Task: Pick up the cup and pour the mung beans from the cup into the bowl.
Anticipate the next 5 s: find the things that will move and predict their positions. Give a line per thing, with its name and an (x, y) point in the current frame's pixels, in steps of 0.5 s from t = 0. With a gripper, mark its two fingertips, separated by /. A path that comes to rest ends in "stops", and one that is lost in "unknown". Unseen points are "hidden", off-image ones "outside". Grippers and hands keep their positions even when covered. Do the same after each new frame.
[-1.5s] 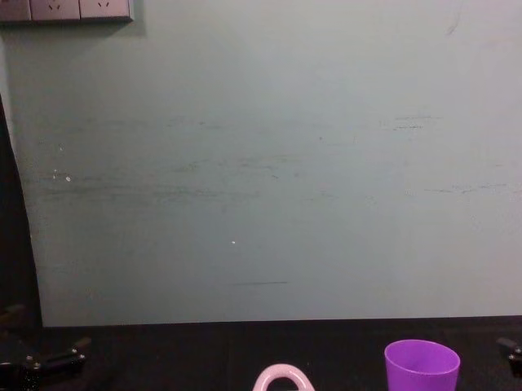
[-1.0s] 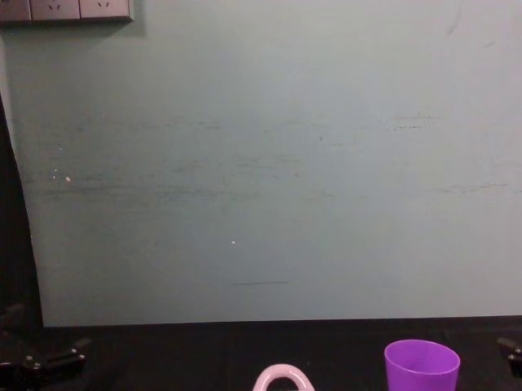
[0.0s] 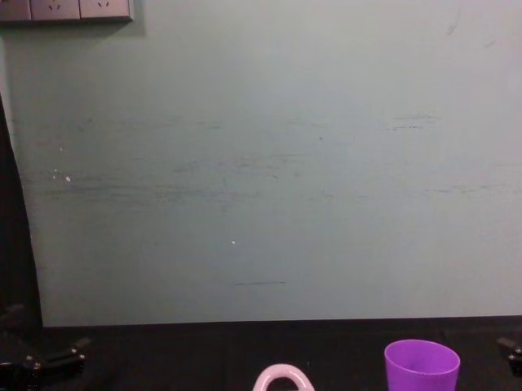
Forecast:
robot's right gripper: (502, 346)/outside (502, 346)/outside (520, 331)/outside outside outside/(473, 371) (391, 386)/(441, 356) (384, 384)/(434, 354) (389, 380)/(428, 357) stops

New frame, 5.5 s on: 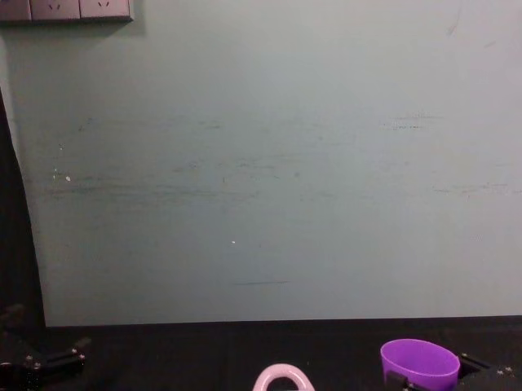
purple plastic cup: (418, 384) (418, 384) (418, 384) (418, 384) (418, 384) (418, 384) (418, 349) (418, 291) (416, 261) (412, 250) (408, 239)
robot's right gripper: (391, 378)/(428, 357) (391, 378)/(428, 357) (391, 379)/(428, 357) (391, 378)/(428, 357) (391, 378)/(428, 357) (391, 379)/(428, 357) (394, 376)/(429, 353) (391, 288)/(427, 268) (383, 220)/(419, 206) (377, 217)/(414, 204) (378, 218)/(415, 204)

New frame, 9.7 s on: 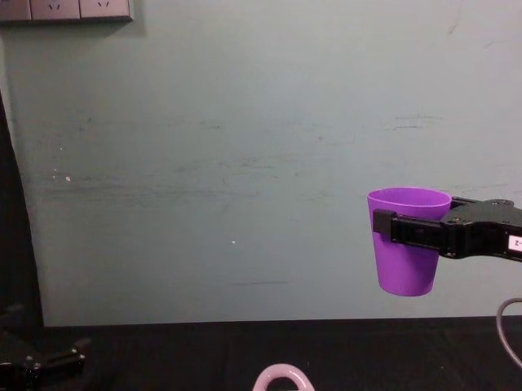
purple plastic cup: (408, 239) (408, 239) (408, 239) (410, 242) (424, 277) (431, 328) (411, 346) (391, 344) (387, 351) (386, 358) (381, 353)
mung beans: hidden hidden hidden hidden hidden hidden hidden (402, 351) hidden (380, 375) (372, 379)
robot's right gripper: (378, 218)/(415, 205) (378, 218)/(415, 205) (378, 218)/(415, 205) (378, 218)/(415, 205) (393, 246)/(429, 234) (402, 324)/(437, 296) (382, 360)/(408, 304) (369, 378)/(378, 309) outside/(367, 321) outside/(360, 331) outside/(355, 333)

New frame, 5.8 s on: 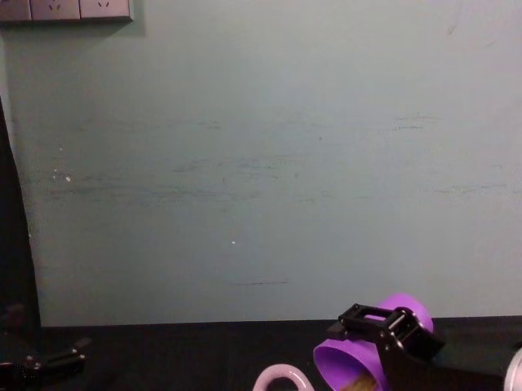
purple plastic cup: (374, 346) (370, 342) (374, 340) (400, 307) (425, 274) (437, 302) (437, 352) (436, 373) (436, 380) (435, 384) (436, 387)
robot's right gripper: outside/(333, 339) outside/(327, 344) outside/(330, 344) (359, 356)/(347, 287) (377, 270)/(409, 215) (413, 280)/(453, 257) (404, 344)/(442, 322) (407, 361)/(445, 339) (405, 376)/(443, 354) (405, 380)/(443, 358) (403, 382)/(446, 356)

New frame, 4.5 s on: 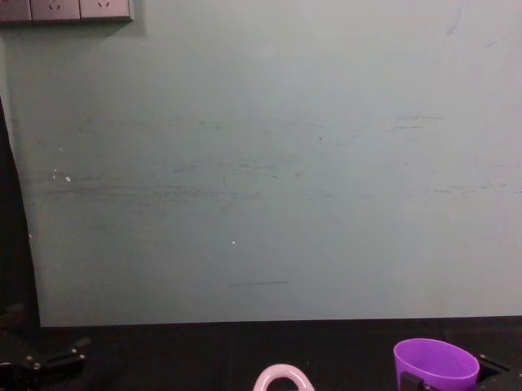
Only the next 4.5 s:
robot's right gripper: (405, 380)/(443, 358) (403, 382)/(446, 356) (400, 385)/(452, 354) (402, 350)/(456, 320) (436, 298)/(494, 269) (515, 304)/outside outside outside stops

